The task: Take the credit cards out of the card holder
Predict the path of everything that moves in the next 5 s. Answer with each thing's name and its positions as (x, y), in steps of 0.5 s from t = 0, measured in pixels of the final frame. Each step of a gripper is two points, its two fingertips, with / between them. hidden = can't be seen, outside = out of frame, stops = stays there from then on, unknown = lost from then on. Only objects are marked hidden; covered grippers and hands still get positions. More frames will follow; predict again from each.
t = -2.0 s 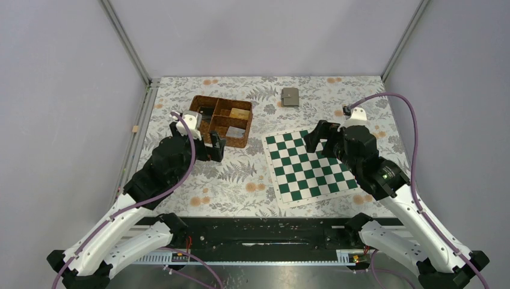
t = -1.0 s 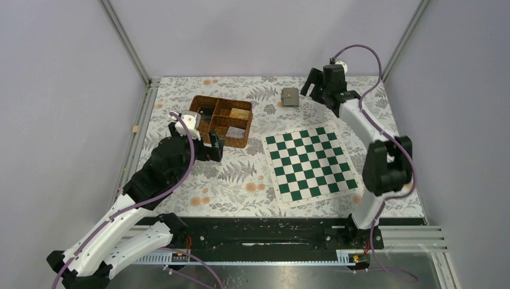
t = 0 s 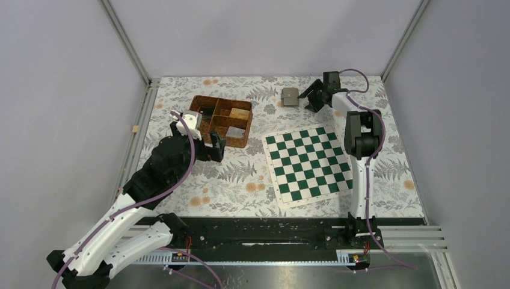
grey card holder: (290, 97) (289, 95) (288, 95) (291, 97) (292, 97) (291, 98) (289, 99) (282, 119) stops
robot's right gripper: (298, 98)/(305, 107) (293, 100)/(299, 107) (296, 105)/(296, 105) (302, 113)/(302, 113) (295, 84)/(305, 93) (292, 88)/(302, 100) (294, 103)/(296, 105) (288, 122)/(291, 123) (280, 108)/(297, 115) (275, 117)/(293, 123) (275, 120)/(292, 125)

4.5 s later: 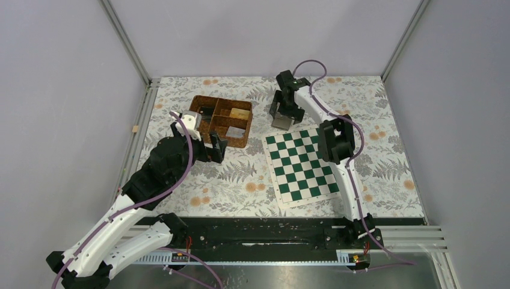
grey card holder: (282, 120) (282, 119) (282, 119) (286, 110) (276, 149) (262, 182) (249, 197) (246, 200) stops
robot's left gripper: (202, 133)/(227, 139) (202, 133)/(226, 140) (202, 133)/(226, 140) (202, 133)/(226, 139) (217, 155)/(236, 156) (232, 182)/(245, 180) (235, 186)/(245, 184) (230, 190)/(238, 188) (228, 196)/(237, 193) (233, 199)/(237, 198) (231, 196)/(239, 193)
robot's right gripper: (275, 118)/(293, 123) (275, 120)/(292, 125) (276, 123)/(291, 126) (281, 112)/(294, 114) (284, 146)/(298, 146) (255, 193)/(266, 190) (243, 197)/(259, 194) (245, 195)/(258, 191) (250, 194)/(260, 191) (249, 201)/(255, 200) (248, 198)/(248, 198)

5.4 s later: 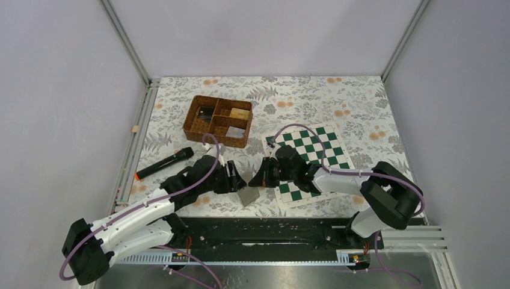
grey card holder: (248, 192) (250, 191) (251, 190) (253, 190) (254, 187) (255, 184) (256, 186) (257, 187) (258, 186) (257, 184) (258, 182)
robot's left gripper: (235, 184)/(245, 183) (239, 186)/(249, 185) (242, 188)/(249, 187) (249, 188)/(249, 188) (240, 190)/(240, 190) (241, 186)/(254, 185) (247, 185)/(256, 185) (254, 185)/(254, 185) (254, 186)/(254, 186) (238, 195)/(238, 195) (225, 181)/(236, 180)
robot's right gripper: (250, 184)/(250, 184) (251, 186)/(251, 186) (252, 185)/(252, 185) (255, 186)/(255, 186) (258, 180)/(258, 180) (257, 180)/(257, 180) (258, 182)/(258, 182) (259, 182)/(259, 182) (260, 183)/(260, 183) (260, 180)/(260, 180) (262, 178)/(262, 178)

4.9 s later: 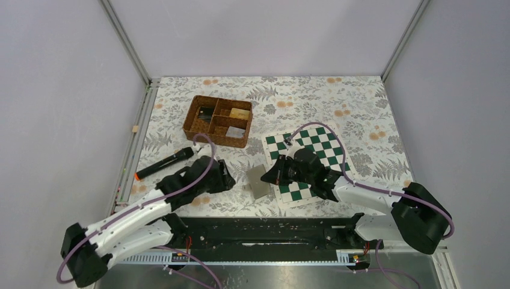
grey card holder: (258, 182) (254, 180) (248, 179) (239, 180) (231, 181) stops
robot's left gripper: (226, 183)/(234, 182) (234, 184)/(242, 183) (243, 189)/(243, 189) (229, 193)/(229, 193) (225, 191)/(225, 191) (226, 191)/(226, 191) (226, 192)/(226, 192) (221, 194)/(224, 192) (212, 188)/(221, 183) (205, 178)/(213, 171) (211, 180)/(218, 174)
robot's right gripper: (262, 178)/(262, 178) (258, 176)/(258, 176) (253, 176)/(253, 176) (250, 174)/(260, 176) (239, 185)/(256, 179) (234, 191)/(249, 178) (242, 177)/(244, 176) (249, 174)/(249, 174) (241, 184)/(254, 173) (236, 189)/(245, 171) (236, 184)/(241, 172)

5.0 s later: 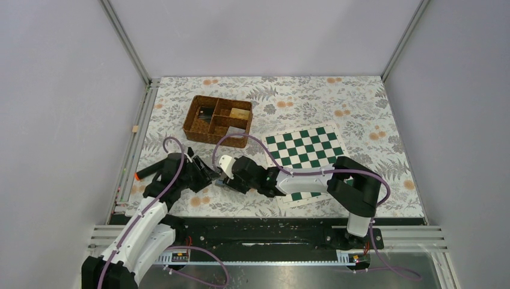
grey card holder: (228, 180) (229, 182) (232, 186) (236, 184) stops
robot's left gripper: (212, 180)/(218, 175) (219, 184)/(225, 179) (221, 183)/(226, 179) (231, 186)/(234, 184) (223, 190)/(225, 190) stops
robot's right gripper: (236, 183)/(241, 172) (238, 175)/(238, 175) (241, 183)/(241, 183) (249, 183)/(249, 183) (253, 183)/(254, 183) (257, 181)/(269, 180) (239, 172)/(246, 170) (224, 191)/(228, 190) (233, 185)/(244, 182) (232, 186)/(248, 179) (235, 185)/(250, 179)

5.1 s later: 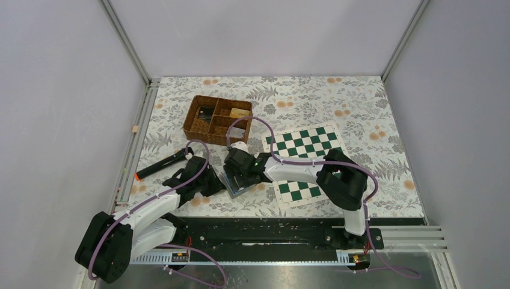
robot's left gripper: (223, 188)/(225, 187) (223, 188)/(225, 187) (228, 181)/(230, 180) (237, 183)/(239, 182) (239, 182)/(241, 181) (243, 182)/(245, 181) (241, 183)/(243, 182) (238, 185)/(240, 184) stops
robot's right gripper: (235, 186)/(250, 179) (243, 184)/(248, 182) (245, 188)/(249, 187) (243, 187)/(252, 187) (242, 187)/(245, 186) (242, 194)/(245, 193) (247, 188)/(250, 187) (247, 185)/(251, 184) (249, 179)/(254, 178) stops

